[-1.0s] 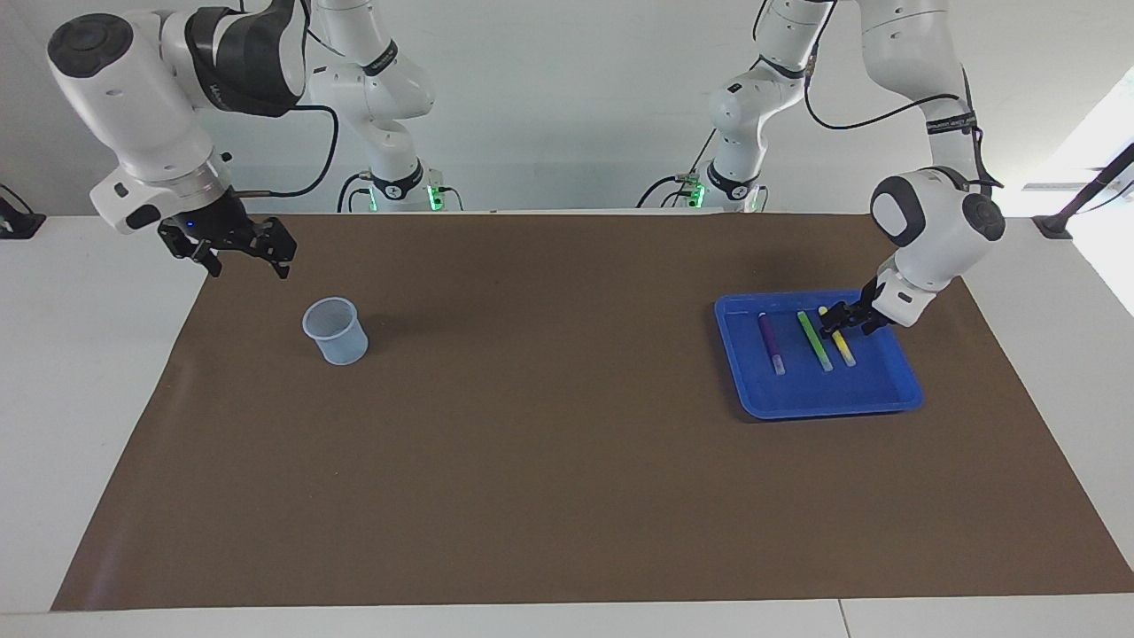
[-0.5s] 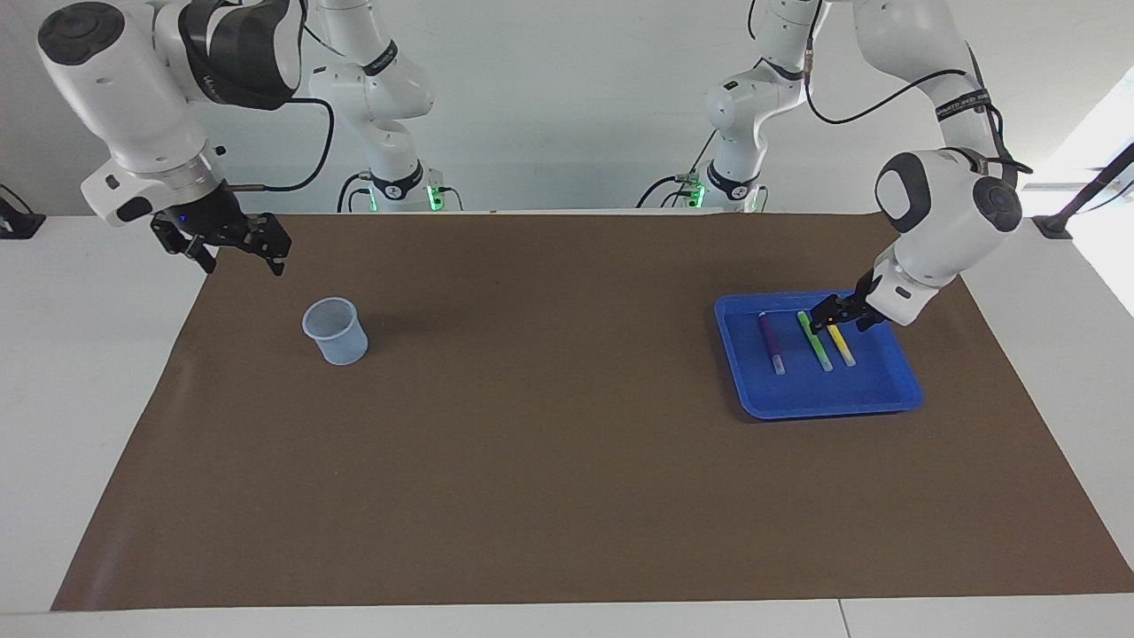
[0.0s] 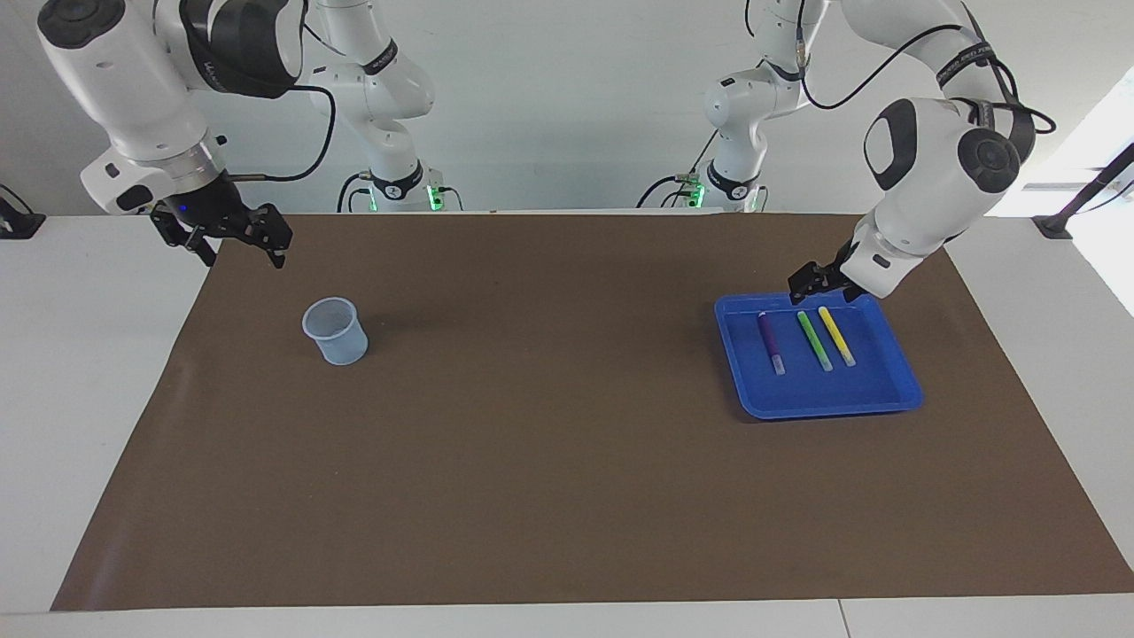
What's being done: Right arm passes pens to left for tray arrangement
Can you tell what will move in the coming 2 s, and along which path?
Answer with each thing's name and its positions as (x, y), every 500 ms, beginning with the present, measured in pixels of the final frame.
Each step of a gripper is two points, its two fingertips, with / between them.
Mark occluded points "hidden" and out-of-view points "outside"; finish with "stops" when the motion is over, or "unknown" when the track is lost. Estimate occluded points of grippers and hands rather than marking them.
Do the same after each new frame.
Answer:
robot's left gripper: (797, 300)/(846, 297) (791, 238)/(845, 235) (790, 210)/(848, 210) stops

